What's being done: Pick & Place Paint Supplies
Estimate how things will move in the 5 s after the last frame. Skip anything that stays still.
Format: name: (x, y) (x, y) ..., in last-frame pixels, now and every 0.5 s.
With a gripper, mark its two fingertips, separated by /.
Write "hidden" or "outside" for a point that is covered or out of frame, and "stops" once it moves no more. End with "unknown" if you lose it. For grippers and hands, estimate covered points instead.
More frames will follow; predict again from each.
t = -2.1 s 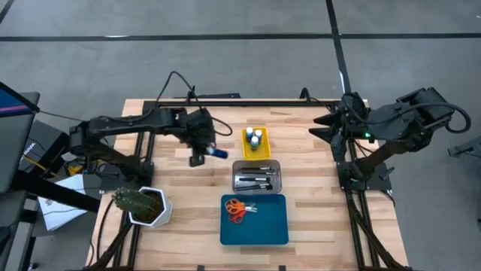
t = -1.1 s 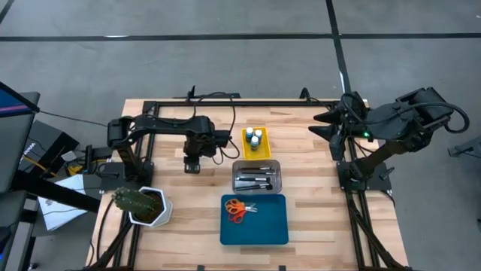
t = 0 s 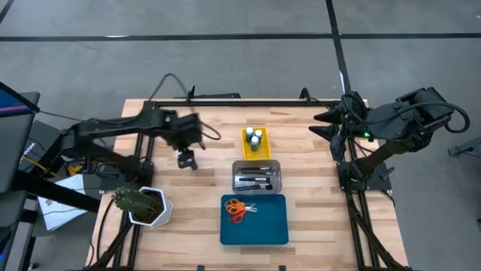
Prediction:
blue paint bottle with white cap: hidden (192, 163) (192, 163) (192, 163) (192, 163) (215, 150) (240, 146) (249, 146) stops
robot's left gripper: (192, 146)/(194, 157) (189, 150)/(191, 161) (190, 151)/(192, 162) (191, 155)/(193, 164) (191, 157)/(192, 162) (213, 145)/(214, 150) (242, 140)/(243, 145) (248, 142)/(250, 147) stops
robot's right gripper: (309, 127)/(313, 118) (309, 127)/(313, 118) (309, 127)/(314, 118) (311, 126)/(315, 117) (312, 125)/(317, 116) (312, 122)/(317, 113) (312, 119)/(316, 110) (312, 119)/(316, 110) (311, 116)/(317, 107) stops

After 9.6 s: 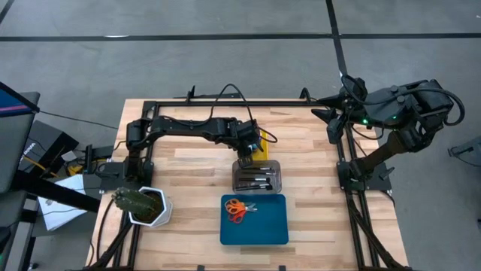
robot's left gripper: (248, 146)/(250, 151) (248, 145)/(250, 152) (246, 141)/(249, 148) (239, 118)/(242, 126) (217, 128)/(218, 132) (208, 154)/(208, 154) (197, 160)/(197, 160) (193, 162)/(193, 162) (190, 166)/(190, 166) stops
robot's right gripper: (312, 110)/(318, 101) (311, 110)/(317, 101) (312, 110)/(317, 101) (320, 107)/(326, 98) (327, 113)/(332, 106) (318, 117)/(324, 111) (315, 116)/(321, 110) (310, 122)/(315, 116) (307, 126)/(312, 119) (306, 130)/(311, 123) (292, 145)/(294, 137)

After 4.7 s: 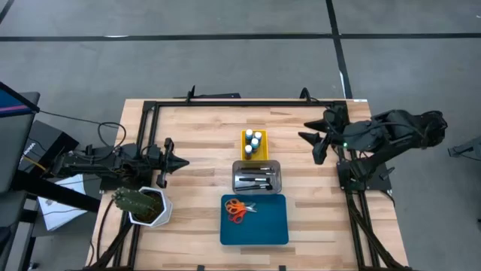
robot's right gripper: (300, 132)/(305, 124) (294, 158)/(294, 150) (303, 169)/(300, 161) stops

